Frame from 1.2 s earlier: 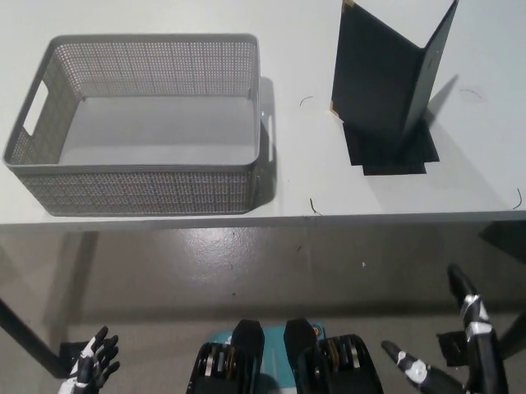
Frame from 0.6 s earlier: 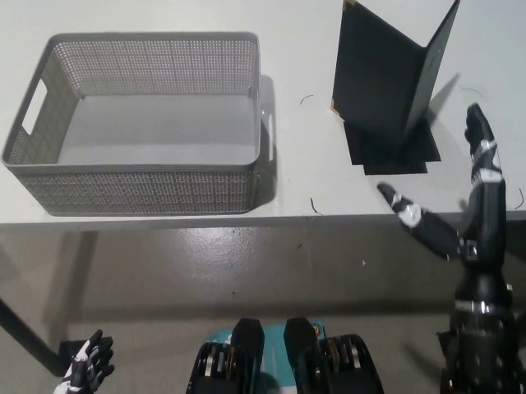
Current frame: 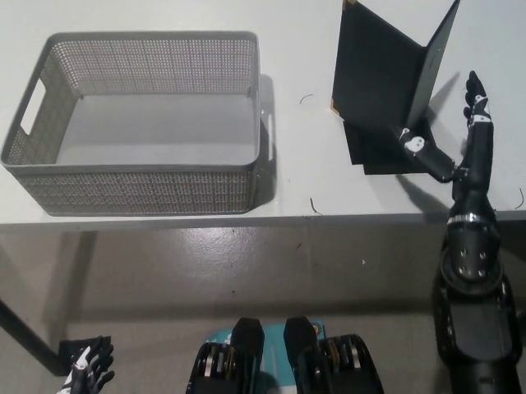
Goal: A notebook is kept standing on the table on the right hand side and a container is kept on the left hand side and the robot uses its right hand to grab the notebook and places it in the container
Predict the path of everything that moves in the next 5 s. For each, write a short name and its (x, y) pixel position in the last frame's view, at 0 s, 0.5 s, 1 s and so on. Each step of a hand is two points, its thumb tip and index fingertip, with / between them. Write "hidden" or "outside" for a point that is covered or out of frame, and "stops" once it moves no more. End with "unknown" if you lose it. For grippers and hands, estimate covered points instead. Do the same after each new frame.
black notebook: (391, 76) (387, 75) (370, 73) (361, 76) (376, 73) (360, 20) (298, 4) (198, 39) (185, 90) (191, 132) (191, 132)
left hand: (100, 337)/(111, 346) (110, 345)/(120, 354) (121, 349)/(131, 358) (125, 351)/(135, 361) (124, 357)/(135, 367) (127, 360)/(136, 370) (133, 368)/(142, 378) (146, 366)/(154, 376) (157, 345)/(166, 354) (167, 316)/(176, 325) (170, 301)/(178, 311)
right hand: (397, 130)/(473, 72) (386, 89)/(456, 43) (355, 50)/(407, 15) (354, 37)/(381, 23) (383, 37)/(413, 37) outside outside (182, 0)/(220, 0) outside outside outside

